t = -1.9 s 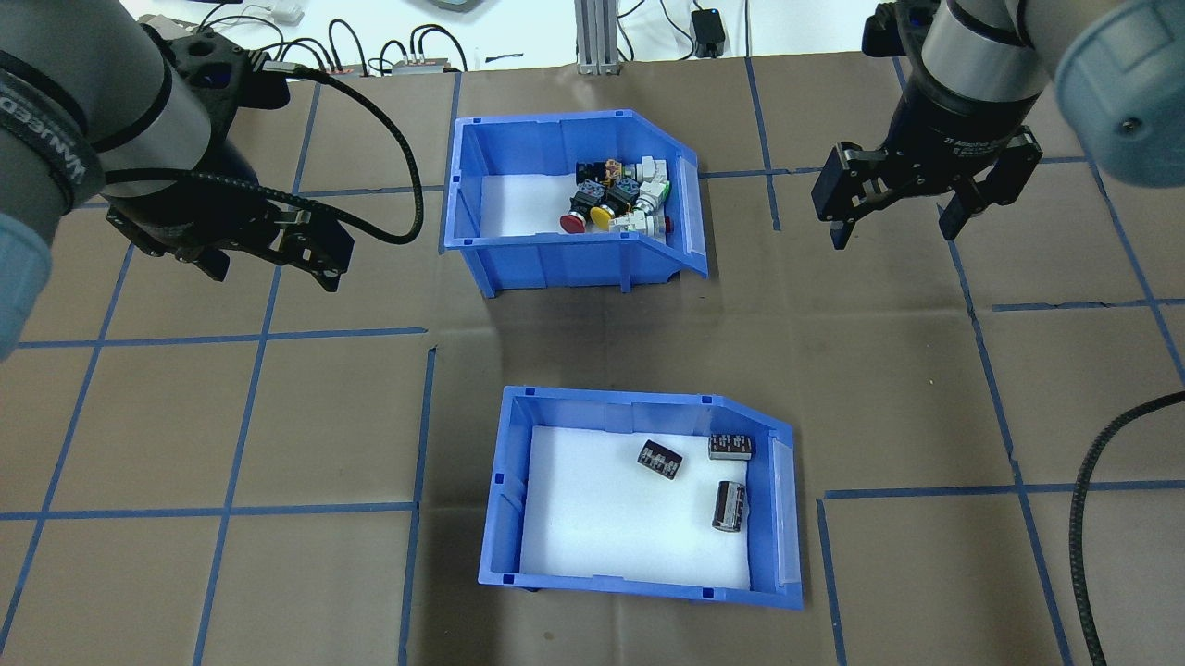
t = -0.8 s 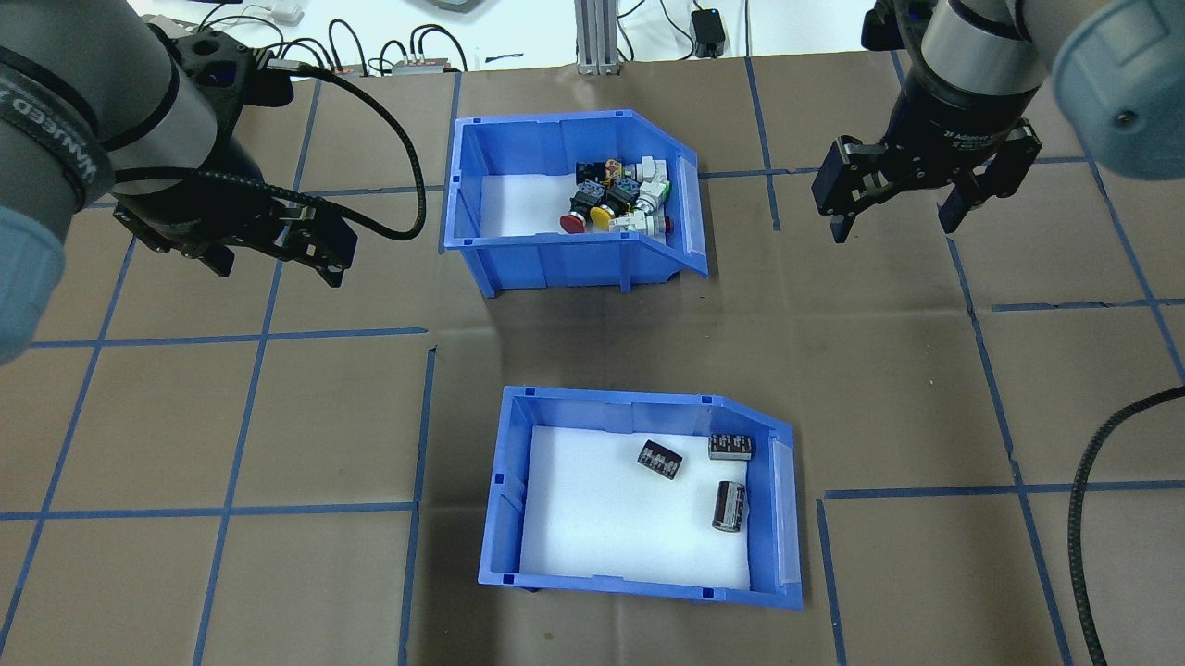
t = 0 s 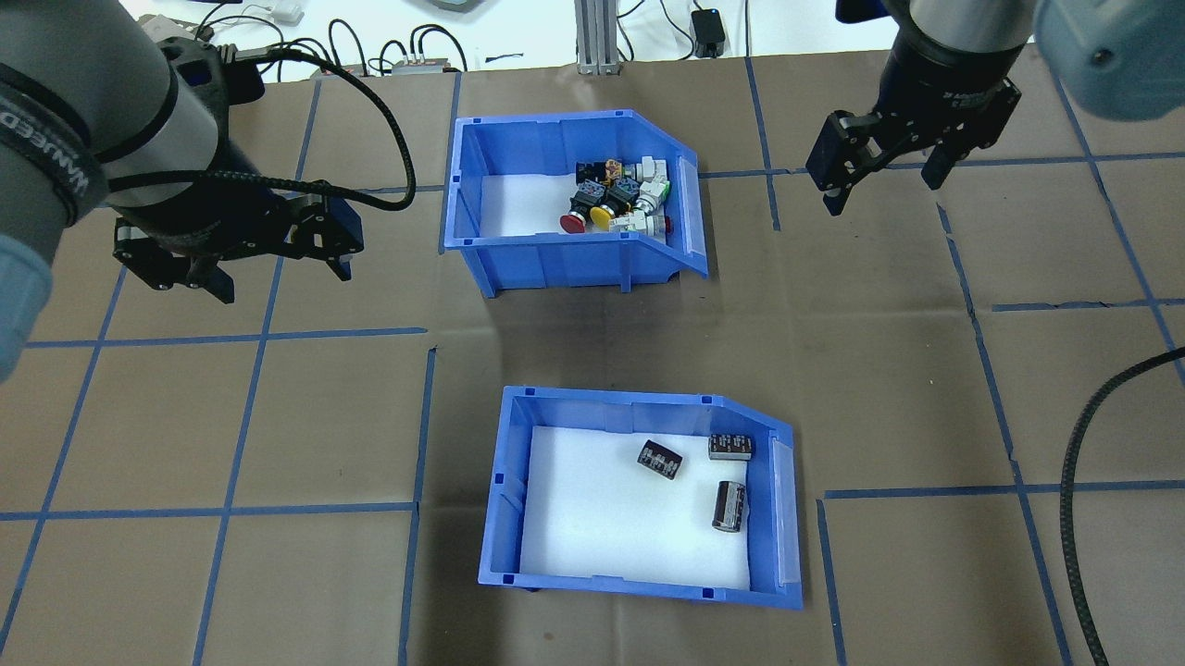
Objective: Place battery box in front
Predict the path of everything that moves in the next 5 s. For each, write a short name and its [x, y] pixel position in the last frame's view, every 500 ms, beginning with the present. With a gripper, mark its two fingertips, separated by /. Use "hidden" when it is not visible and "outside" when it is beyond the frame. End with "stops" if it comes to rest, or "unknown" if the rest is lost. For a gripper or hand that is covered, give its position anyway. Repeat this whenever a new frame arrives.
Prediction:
blue bin with black batteries: [641, 496] [641, 496] [641, 496] [641, 496] [641, 496] [641, 496] [641, 495] [640, 489] [628, 458] [594, 434] [476, 364]
blue bin with push buttons: [576, 202] [576, 202] [576, 202] [576, 202] [576, 202] [576, 202] [576, 200] [575, 187] [604, 149] [678, 106] [845, 88]
robot's left gripper: [237, 302]/[344, 276] [288, 429]/[380, 362] [381, 588]/[431, 481] [511, 652]/[527, 543] [552, 640]/[560, 539] [567, 619]/[572, 525] [588, 612]/[590, 541] [608, 567]/[608, 565] [608, 552]/[608, 552] [523, 499]/[523, 499] [406, 443]/[406, 443]
robot's right gripper: [830, 200]/[919, 174] [742, 153]/[803, 104] [627, 168]/[657, 106] [553, 227]/[562, 162] [543, 251]/[546, 191] [541, 260]/[543, 203] [546, 247]/[546, 235] [549, 234]/[549, 234] [582, 188]/[582, 188] [705, 126]/[705, 126] [849, 123]/[849, 123]

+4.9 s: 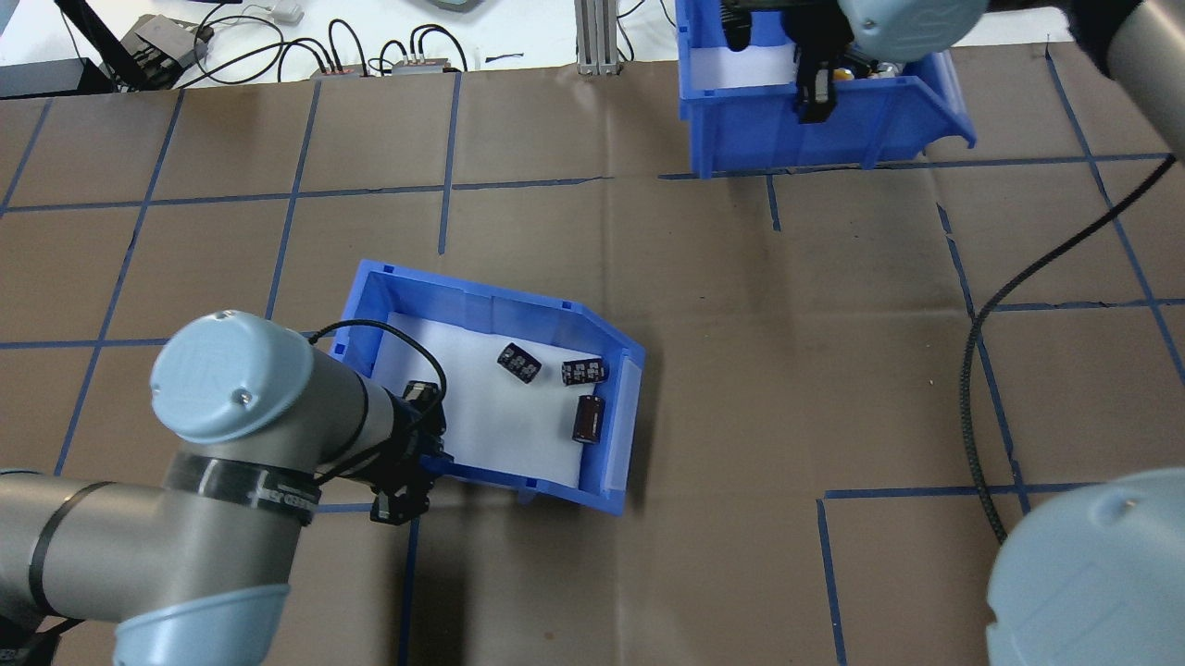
blue bin with black batteries: [489, 385] [440, 305] [451, 231] [527, 188] [576, 174] [605, 185] [611, 203] stops
blue bin with push buttons: [822, 70] [909, 139] [940, 226] [935, 290] [934, 322] [925, 341] [906, 355] [882, 376] [845, 396] [777, 404] [714, 412]
robot's left gripper: [433, 461]/[433, 461] [373, 385]/[373, 385] [418, 298]/[418, 298] [507, 238]/[507, 238] [570, 226]/[570, 224] [590, 244]/[590, 235] [591, 280]/[593, 222] [582, 271]/[579, 208] [525, 254]/[527, 189] [387, 279]/[433, 207] [310, 298]/[403, 263]
robot's right gripper: [817, 114]/[817, 114] [919, 179]/[919, 179] [941, 289]/[941, 289] [937, 365]/[937, 365] [936, 405]/[936, 405] [929, 419]/[929, 419] [907, 436]/[907, 436] [879, 455]/[879, 455] [833, 478]/[833, 478] [757, 485]/[757, 485] [687, 498]/[687, 498]

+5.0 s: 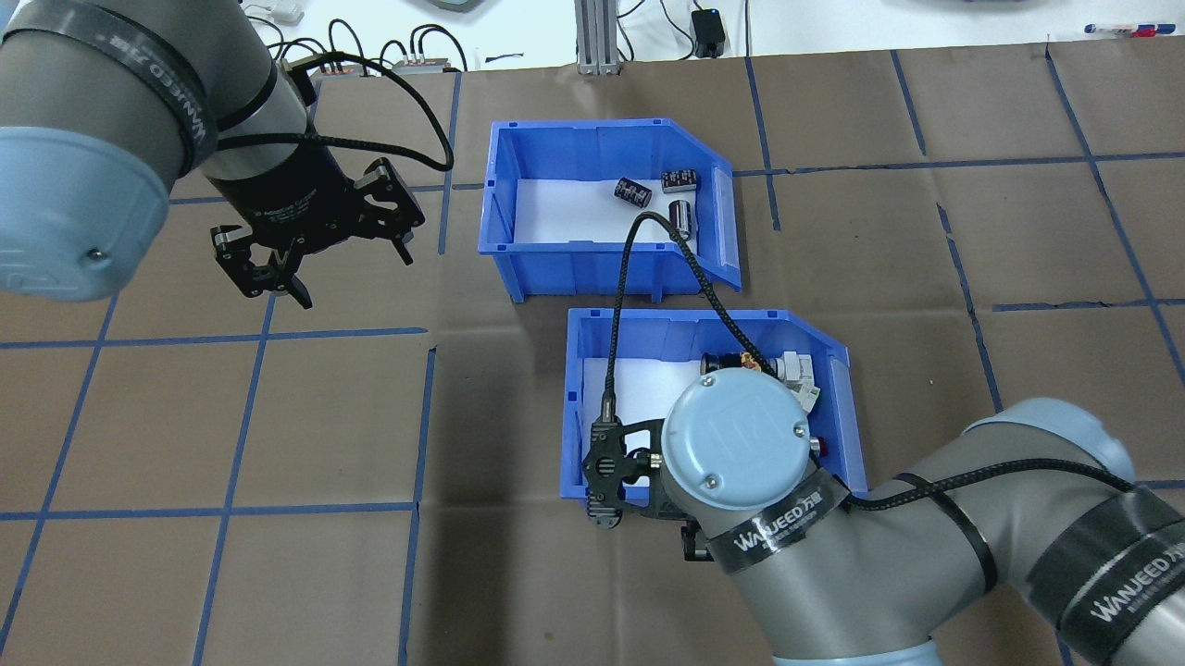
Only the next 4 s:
blue bin with push buttons: [713, 413] [681, 426] [676, 428] stops
robot's left gripper: [309, 298]/[403, 264] [298, 287]/[394, 292] [300, 293]/[395, 301] [294, 287]/[386, 300] [263, 284]/[357, 294] [255, 275]/[351, 286] [231, 272]/[329, 285] [226, 275]/[325, 288] [223, 282]/[323, 295]
robot's right gripper: [687, 498]/[687, 498] [661, 513]/[661, 511] [656, 553]/[653, 465] [674, 529]/[672, 438] [757, 436]/[780, 344] [833, 307]/[912, 250] [842, 224]/[940, 202] [828, 216]/[929, 216] [829, 232]/[929, 236]

